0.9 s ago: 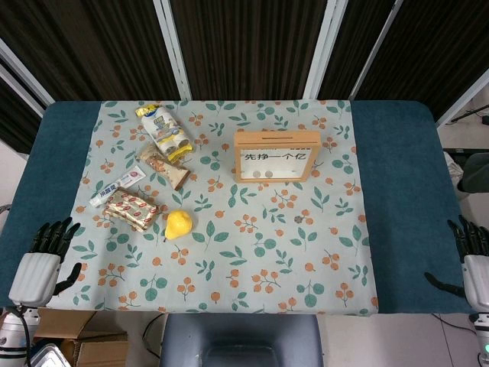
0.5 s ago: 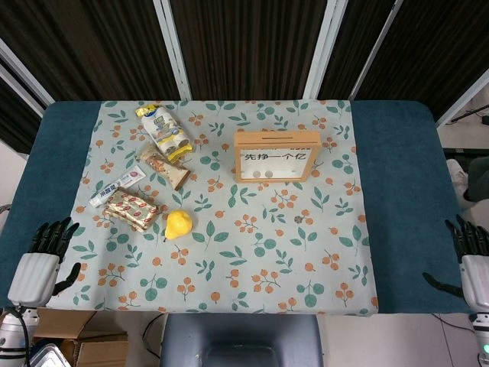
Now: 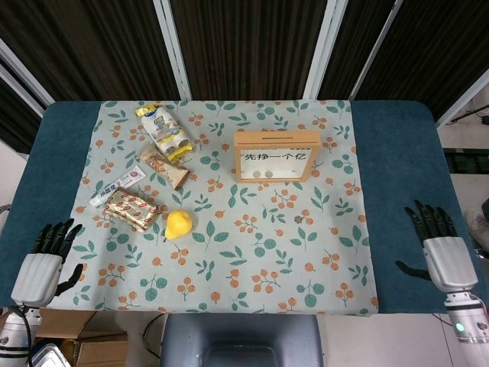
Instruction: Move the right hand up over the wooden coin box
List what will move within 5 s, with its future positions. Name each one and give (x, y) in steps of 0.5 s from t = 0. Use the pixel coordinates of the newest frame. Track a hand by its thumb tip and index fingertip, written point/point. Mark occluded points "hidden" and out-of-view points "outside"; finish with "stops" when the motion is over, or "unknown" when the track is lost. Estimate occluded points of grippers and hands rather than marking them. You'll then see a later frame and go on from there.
right robot hand: (397, 262)/(406, 208) (335, 245)/(323, 194) (320, 236)/(308, 198) (309, 232)/(300, 207) (304, 231)/(298, 211) (303, 230)/(298, 214) (302, 229)/(298, 216) (302, 227)/(298, 217) (301, 226)/(299, 218) (300, 226)/(299, 219) (299, 226)/(296, 216)

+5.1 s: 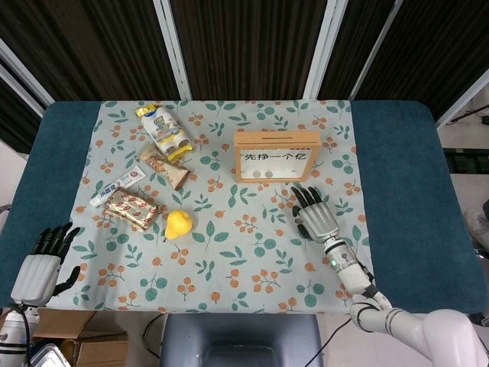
left robot hand: (78, 267)/(79, 228) (76, 267)/(77, 228) (75, 267)/(77, 228) (74, 268)/(76, 229) (74, 268)/(74, 229) (74, 268)/(74, 228) (75, 268)/(75, 228) (74, 268)/(75, 229) (71, 268)/(71, 229) (68, 268)/(68, 229) (67, 269)/(66, 229)
right robot hand: (299, 226)/(295, 215) (297, 224)/(293, 214) (297, 222)/(294, 215) (297, 220)/(296, 216) (298, 217)/(298, 214) (305, 199)/(304, 195) (307, 156)/(307, 152) (296, 130)/(296, 125) (289, 133)/(290, 128) (282, 136)/(282, 130) (279, 137)/(280, 132)

